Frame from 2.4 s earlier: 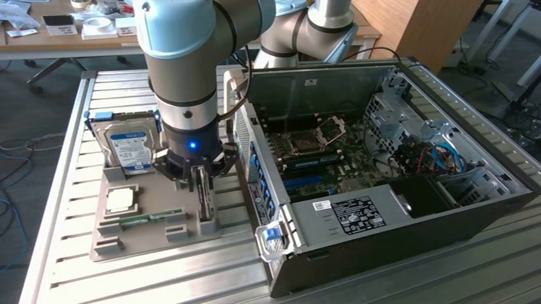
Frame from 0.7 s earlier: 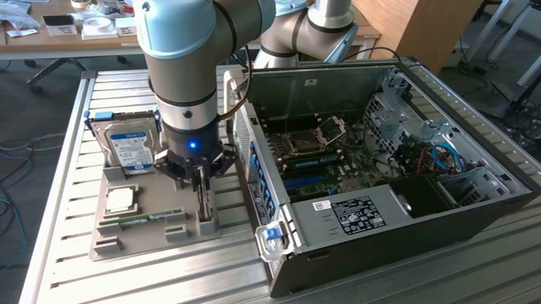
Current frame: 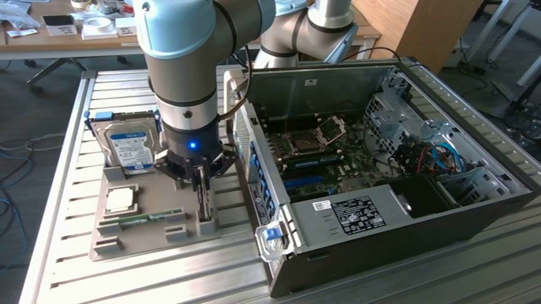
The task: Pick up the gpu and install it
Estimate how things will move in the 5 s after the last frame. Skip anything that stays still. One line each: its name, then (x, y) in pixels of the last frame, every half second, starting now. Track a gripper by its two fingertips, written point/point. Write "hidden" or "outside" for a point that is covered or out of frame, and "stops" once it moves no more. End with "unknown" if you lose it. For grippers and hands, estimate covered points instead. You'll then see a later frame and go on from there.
graphics card: (202, 191) (202, 191) (202, 191) (202, 191) (202, 190) (201, 187) (201, 184) (201, 181) (200, 176) (199, 170) (198, 163)
gripper: (206, 186)/(197, 188) (206, 186)/(197, 187) (206, 186)/(197, 187) (206, 186)/(197, 187) (206, 186)/(197, 187) (206, 186)/(197, 187) (206, 183)/(196, 184) (205, 178)/(196, 179) (205, 170)/(195, 171) (204, 163)/(194, 164) (203, 157)/(193, 158)

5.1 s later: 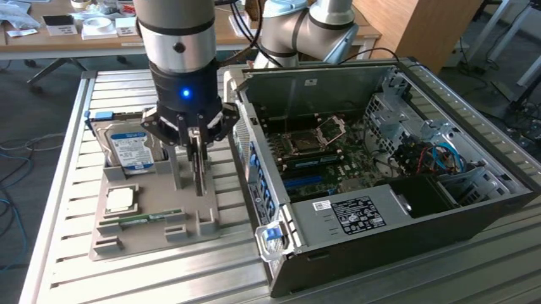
graphics card: (198, 162) (197, 159) (197, 156) (196, 153) (196, 150) (196, 147) (195, 144) (195, 143) stops
gripper: (203, 156)/(192, 157) (203, 152)/(192, 153) (203, 150)/(192, 151) (202, 148)/(191, 149) (202, 145)/(191, 146) (202, 142)/(190, 143) (201, 138)/(190, 139) (201, 136)/(190, 137) stops

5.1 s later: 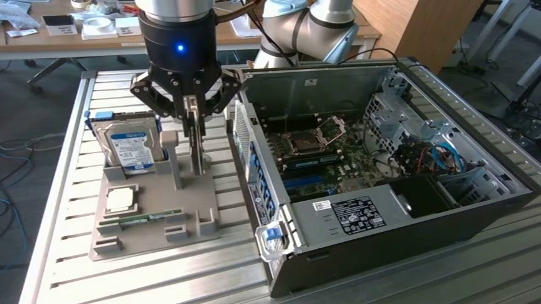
graphics card: (194, 139) (194, 138) (194, 138) (194, 136) (194, 132) (193, 126) (192, 121) (192, 117) stops
gripper: (201, 132)/(189, 133) (201, 132)/(189, 133) (201, 132)/(189, 133) (201, 131)/(189, 132) (200, 126)/(188, 127) (199, 119)/(187, 120) (199, 114)/(186, 115) (199, 112)/(186, 113) stops

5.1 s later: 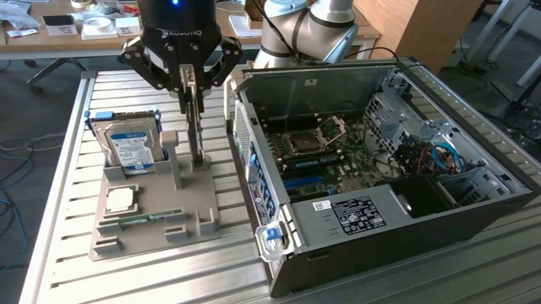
graphics card: (192, 115) (193, 115) (200, 113) (211, 110) (228, 107) (244, 104) (259, 104) (274, 105) (289, 103) (303, 103) (311, 103)
gripper: (199, 109)/(186, 110) (199, 109)/(186, 110) (205, 109)/(192, 110) (217, 107)/(205, 108) (233, 106)/(221, 106) (248, 104)/(236, 105) (263, 102)/(252, 103) (278, 100)/(267, 101) (292, 99)/(281, 99) (305, 97)/(295, 98) (319, 96)/(308, 96)

